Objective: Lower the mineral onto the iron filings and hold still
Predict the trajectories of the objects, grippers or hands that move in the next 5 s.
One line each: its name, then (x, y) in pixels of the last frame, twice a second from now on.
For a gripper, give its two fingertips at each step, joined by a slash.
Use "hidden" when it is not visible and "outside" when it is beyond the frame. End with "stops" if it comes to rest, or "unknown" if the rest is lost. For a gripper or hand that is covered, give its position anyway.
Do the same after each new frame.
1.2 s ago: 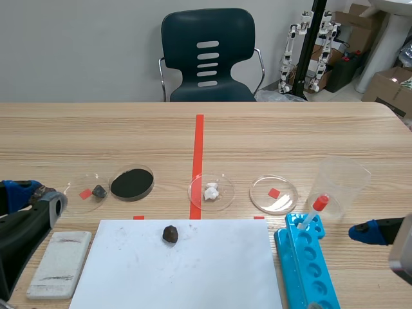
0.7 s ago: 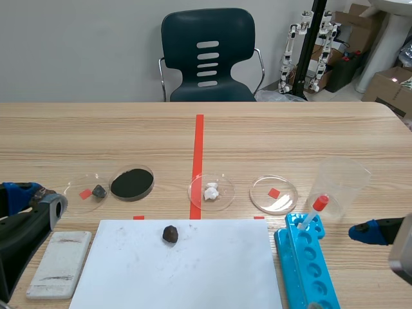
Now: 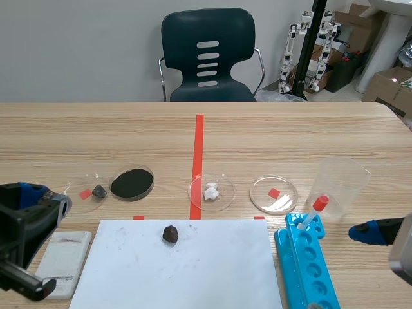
robot's left gripper: (45, 197)/(58, 202) (86, 197)/(97, 200) (114, 166)/(124, 166) (125, 169)/(134, 168) (130, 167)/(139, 167) (133, 175)/(142, 175) (132, 178)/(141, 178) (132, 179)/(141, 178) (132, 176)/(141, 175) (118, 149)/(127, 149) (121, 134)/(132, 137)

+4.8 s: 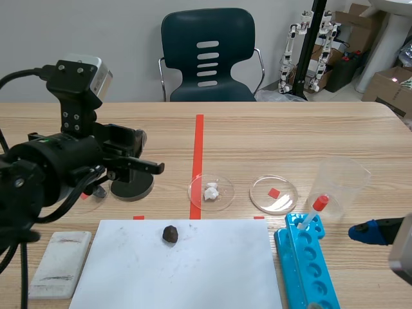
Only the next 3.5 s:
dark brown mineral: hidden (67, 163) (57, 205) (57, 211) stops
robot's left gripper: (126, 135)/(137, 137) (68, 154)/(81, 157) (54, 210)/(68, 217) (54, 205)/(68, 212) stops

